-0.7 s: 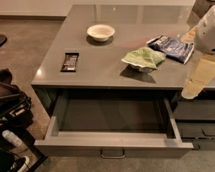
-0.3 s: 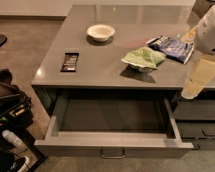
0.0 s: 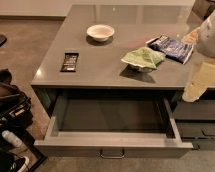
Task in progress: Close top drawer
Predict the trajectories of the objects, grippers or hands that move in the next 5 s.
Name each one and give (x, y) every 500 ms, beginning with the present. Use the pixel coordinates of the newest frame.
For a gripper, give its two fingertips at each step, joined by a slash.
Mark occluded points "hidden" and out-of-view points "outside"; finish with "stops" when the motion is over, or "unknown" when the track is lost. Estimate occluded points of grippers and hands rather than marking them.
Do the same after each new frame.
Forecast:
robot gripper: (183, 40)/(188, 99) (184, 66)/(181, 125) (177, 94)/(168, 148) (170, 104)/(164, 136) (167, 112)/(164, 125) (165, 120)/(165, 123) (163, 132)/(162, 135) (160, 142)/(160, 145) (160, 151)/(160, 153) (159, 155)/(159, 158) (158, 148)/(157, 151)

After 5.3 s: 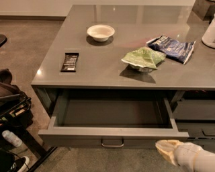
gray drawer with metal handle: (113, 118) (113, 114) (113, 113) (113, 112) (113, 109) (113, 106) (113, 103) stops
robot gripper: (157, 143)/(156, 145) (145, 134)/(144, 136) (142, 131)/(141, 133) (141, 129)/(140, 132) (141, 126)/(140, 129) (140, 120)/(139, 122) (139, 113)/(138, 116) (140, 110)/(139, 112) (145, 113)/(144, 115) (153, 121)/(152, 124) (153, 122)/(152, 124)

